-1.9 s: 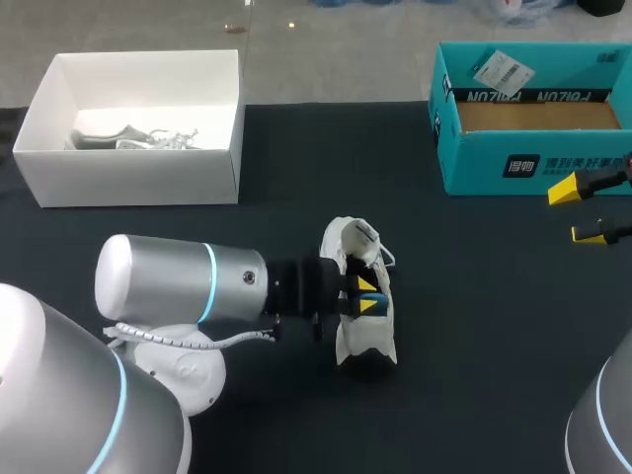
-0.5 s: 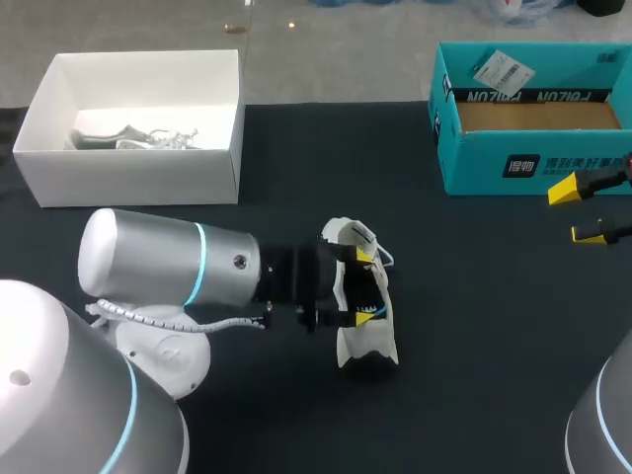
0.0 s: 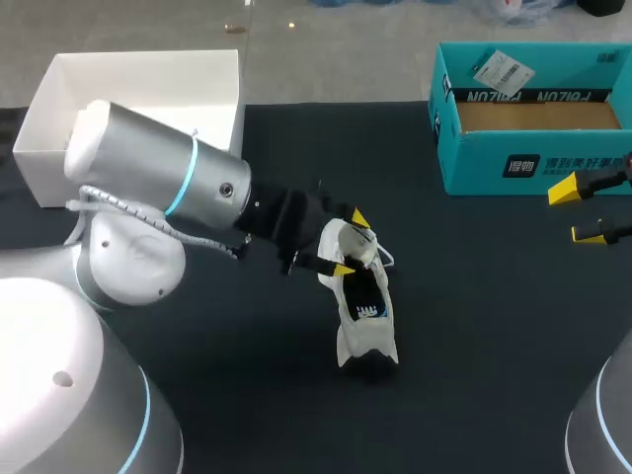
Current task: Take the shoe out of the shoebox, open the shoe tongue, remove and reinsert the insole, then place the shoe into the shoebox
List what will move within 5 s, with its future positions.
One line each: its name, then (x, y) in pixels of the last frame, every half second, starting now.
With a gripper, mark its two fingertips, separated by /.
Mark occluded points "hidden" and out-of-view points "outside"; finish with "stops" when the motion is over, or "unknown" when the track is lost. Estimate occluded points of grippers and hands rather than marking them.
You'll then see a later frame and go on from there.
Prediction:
robot's left gripper: (364, 229)/(352, 269) (352, 259)/(351, 261) (350, 257)/(349, 257) (342, 263)/(341, 264) (360, 277)/(359, 278) (365, 273)/(364, 273) (366, 301)/(365, 301) (373, 318)/(372, 318) (374, 336)/(374, 336) (375, 330)/(374, 330) (369, 335)/(368, 335)

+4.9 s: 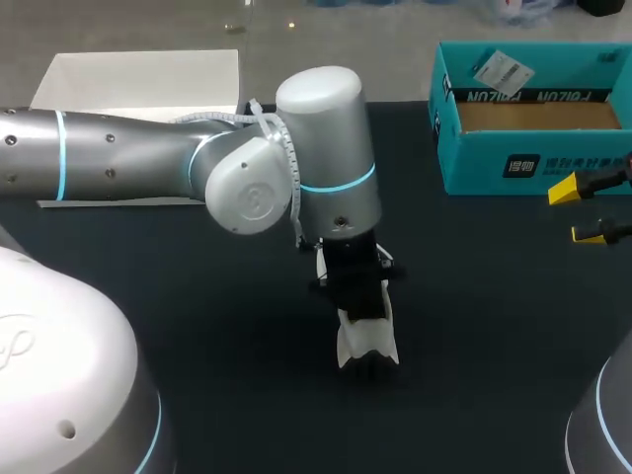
robot's left gripper: (368, 331)/(367, 331) (372, 348)/(372, 348) (369, 327)/(368, 328) (362, 329)/(361, 329) (371, 324)/(370, 324) (360, 294)/(359, 294) (379, 288)/(346, 289) (389, 286)/(337, 292) (387, 272)/(336, 279) (378, 252)/(327, 258) (364, 219)/(330, 221)

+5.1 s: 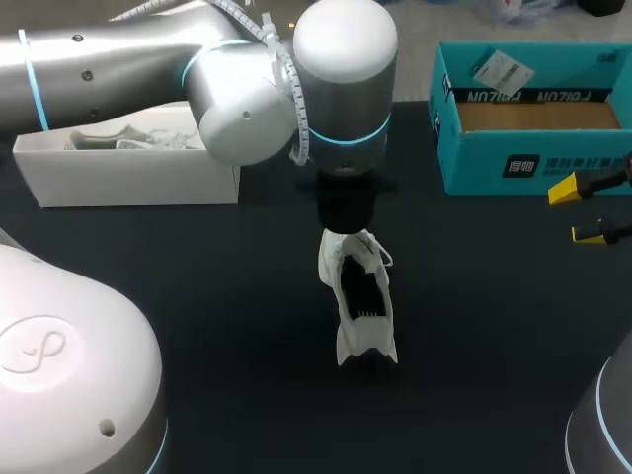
robot's left gripper: (360, 217)/(333, 218) (351, 215)/(350, 215) (363, 240)/(363, 240) (351, 249)/(350, 249) (344, 247)/(343, 247) (347, 274)/(346, 274) (361, 248)/(360, 248) (369, 274)/(368, 274) (363, 283)/(362, 283) (361, 269)/(360, 269) (362, 288)/(361, 288)

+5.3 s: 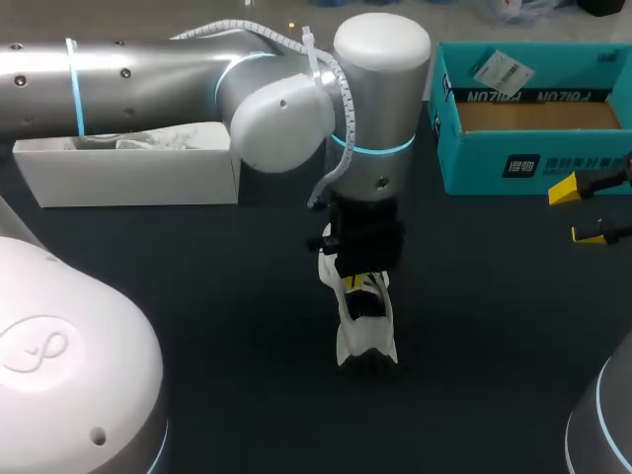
white and black sneaker: (359, 298) (359, 298) (359, 298) (359, 298) (359, 298) (359, 298) (359, 298) (359, 298) (363, 290) (369, 262) (368, 222)
robot's left gripper: (350, 284)/(350, 284) (354, 280)/(354, 280) (357, 287)/(357, 288) (364, 287)/(363, 288) (361, 295)/(363, 320) (368, 301)/(375, 354) (370, 321)/(379, 372) (369, 345)/(375, 372) (380, 356)/(382, 366) (383, 325)/(384, 335) (382, 268)/(383, 279)

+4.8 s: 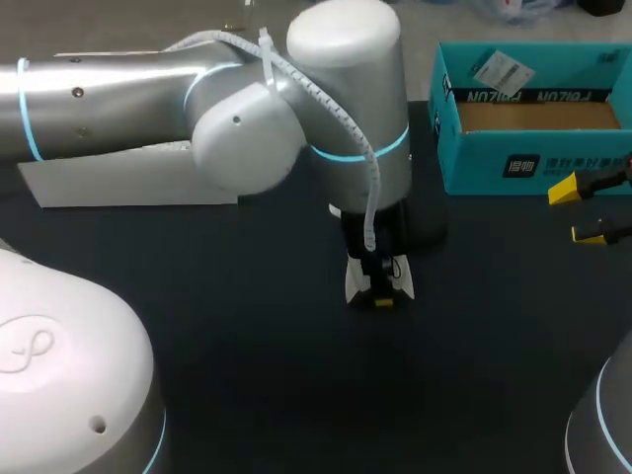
white and black sneaker: (370, 232) (366, 207) (361, 181) (359, 171) (350, 168) (296, 152) (209, 120) (132, 96) (92, 84) (75, 77) (53, 64)
robot's left gripper: (384, 293)/(385, 303) (378, 238)/(379, 248) (377, 229)/(378, 239) (377, 229)/(378, 239) (375, 226)/(377, 236) (311, 204)/(311, 213) (211, 167)/(210, 175) (121, 134)/(119, 141) (77, 115)/(76, 121) (79, 113)/(78, 119) (36, 99)/(34, 105)

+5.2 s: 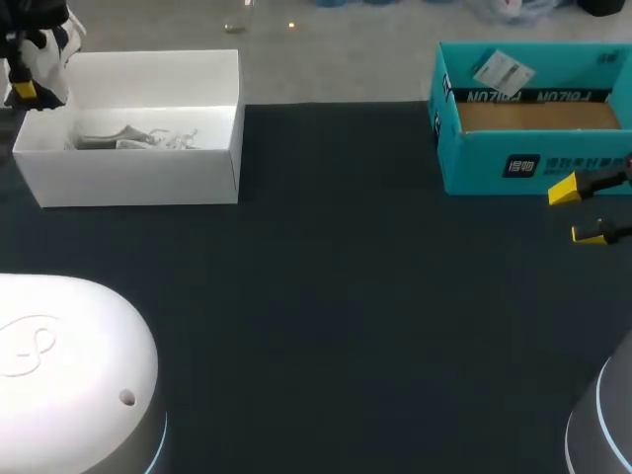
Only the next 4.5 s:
white and black sneaker: (43, 55) (58, 36) (86, 33) (100, 25) (111, 36) (115, 55) (109, 71) (118, 69) (129, 74) (140, 91)
robot's left gripper: (30, 90)/(28, 96) (37, 66)/(34, 72) (49, 66)/(42, 71) (42, 57)/(32, 59) (39, 54)/(29, 55) (40, 67)/(29, 67) (31, 65)/(21, 63) (36, 60)/(27, 58) (59, 76)/(50, 75) (72, 94)/(63, 94)

